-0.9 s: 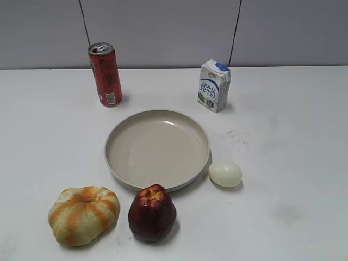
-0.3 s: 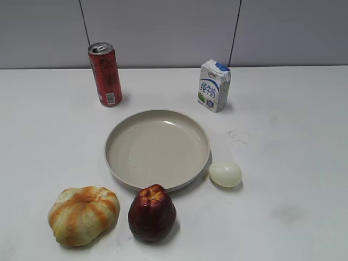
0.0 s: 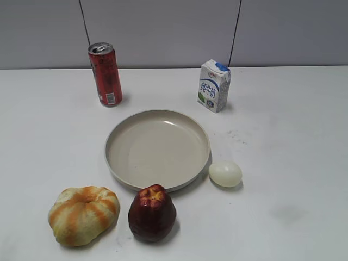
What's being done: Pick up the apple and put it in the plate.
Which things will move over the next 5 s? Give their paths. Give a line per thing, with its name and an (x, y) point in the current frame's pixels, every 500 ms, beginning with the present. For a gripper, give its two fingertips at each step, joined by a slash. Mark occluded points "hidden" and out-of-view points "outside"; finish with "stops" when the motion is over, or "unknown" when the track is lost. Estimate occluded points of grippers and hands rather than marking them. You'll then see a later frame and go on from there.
dark red apple: (152, 213) (152, 213) (152, 213) (152, 213) (152, 213) (150, 213) (162, 124) (156, 139) (152, 148) stops
robot's left gripper: outside outside (106, 145)/(132, 170) (140, 171)/(159, 210) (146, 186)/(163, 221) (142, 188)/(158, 219) (149, 104)/(171, 124) (141, 128)/(162, 145) (138, 99)/(163, 120) (71, 43)/(103, 64) outside

